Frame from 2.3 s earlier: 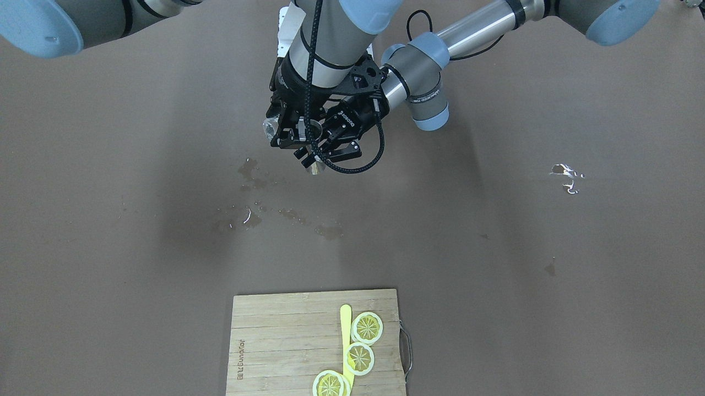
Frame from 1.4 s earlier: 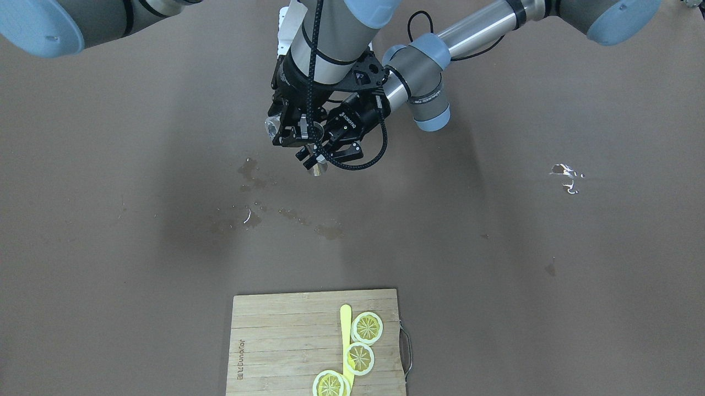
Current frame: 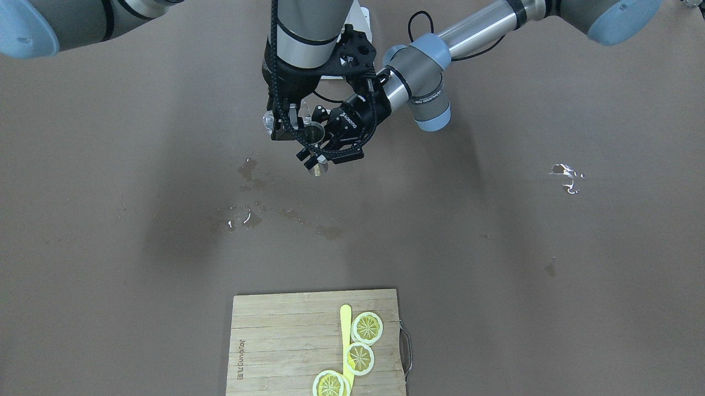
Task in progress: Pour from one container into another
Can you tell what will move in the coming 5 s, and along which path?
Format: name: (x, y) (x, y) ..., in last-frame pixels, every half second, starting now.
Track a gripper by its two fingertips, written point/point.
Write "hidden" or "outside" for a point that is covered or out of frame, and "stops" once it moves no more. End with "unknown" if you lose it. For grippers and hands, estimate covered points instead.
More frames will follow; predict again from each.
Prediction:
small clear glass cup: (281, 121) (239, 121) (199, 125) (160, 138) (126, 151) (124, 170) (119, 187) (110, 196) (100, 202) (110, 206) (140, 208)
steel jigger: (316, 147) (325, 153) (350, 165) (404, 190) (457, 212) (504, 216) (532, 225) (551, 226) (567, 224) (570, 221) (561, 215)
robot's left gripper: (305, 168)/(299, 161) (307, 169)/(300, 162) (337, 185)/(330, 178) (400, 221)/(391, 215) (448, 238)/(438, 232) (497, 242)/(486, 237) (528, 253)/(516, 248) (561, 257)/(549, 254) (572, 253)/(561, 252) (576, 240)/(566, 241) (565, 234)/(557, 236)
robot's right gripper: (272, 113)/(276, 138) (232, 117)/(235, 141) (189, 125)/(189, 150) (152, 135)/(150, 160) (132, 149)/(130, 173) (134, 168)/(130, 192) (132, 184)/(125, 208) (125, 191)/(118, 214) (111, 199)/(103, 220) (114, 205)/(105, 227) (147, 207)/(140, 228)

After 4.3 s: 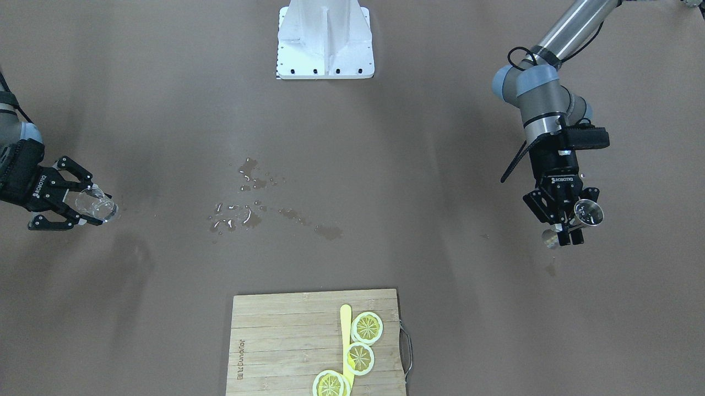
small clear glass cup: (95, 205) (125, 207) (155, 209) (173, 211) (186, 212) (190, 210) stops
steel jigger: (575, 223) (565, 218) (556, 212) (548, 209) (544, 208) stops
robot's left gripper: (577, 246)/(566, 247) (570, 237)/(561, 239) (560, 231)/(552, 233) (548, 225)/(541, 228) (551, 225)/(544, 229) (554, 225)/(546, 229) (554, 225)/(545, 229) (557, 223)/(541, 230) (559, 216)/(531, 227) (550, 205)/(516, 217) (556, 187)/(521, 197)
robot's right gripper: (110, 201)/(102, 222) (128, 209)/(120, 230) (168, 206)/(162, 227) (188, 210)/(183, 230) (196, 208)/(192, 227) (199, 205)/(195, 224) (198, 205)/(194, 224) (198, 202)/(193, 227) (197, 195)/(190, 230) (197, 192)/(190, 228) (193, 188)/(186, 226)

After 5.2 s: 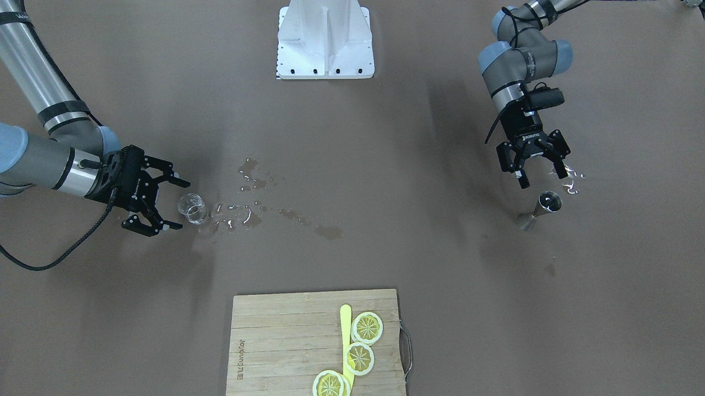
robot's left gripper: (563, 179)/(528, 188) (586, 148)/(549, 155) (570, 129)/(527, 134) (531, 144)/(482, 145) (553, 198)/(500, 194) (624, 224)/(572, 225) (682, 206)/(641, 214) outside/(686, 180) outside outside outside
robot's right gripper: (189, 188)/(181, 226) (186, 187)/(178, 227) (184, 194)/(173, 235) (165, 218)/(145, 264) (129, 247)/(102, 295) (89, 277)/(57, 326) (26, 297)/outside outside outside outside outside

